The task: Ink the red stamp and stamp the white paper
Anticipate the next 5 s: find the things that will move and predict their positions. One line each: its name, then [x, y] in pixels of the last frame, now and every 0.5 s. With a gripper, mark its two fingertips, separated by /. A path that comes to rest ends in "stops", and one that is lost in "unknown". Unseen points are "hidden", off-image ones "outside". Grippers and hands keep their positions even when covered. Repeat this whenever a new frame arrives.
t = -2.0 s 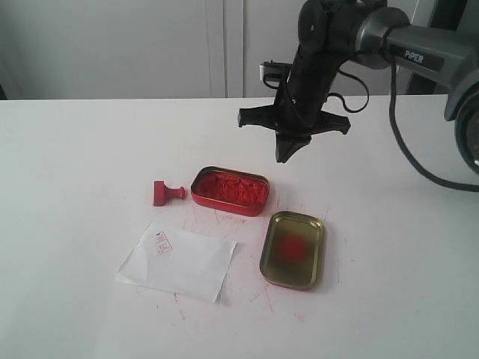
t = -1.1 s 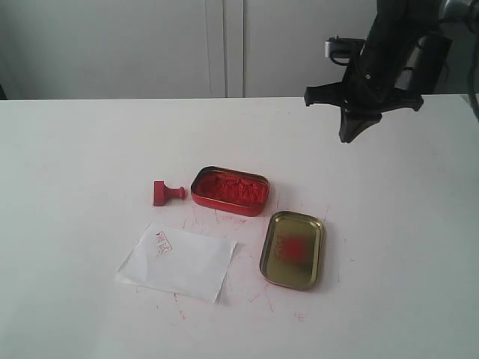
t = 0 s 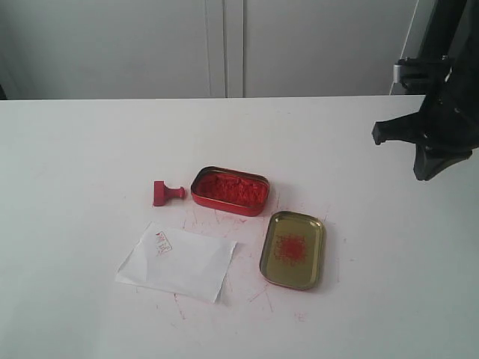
robot's right gripper: [416, 181]/[416, 181] [435, 179]/[436, 179] [460, 174]/[461, 174] outside outside outside outside outside stops

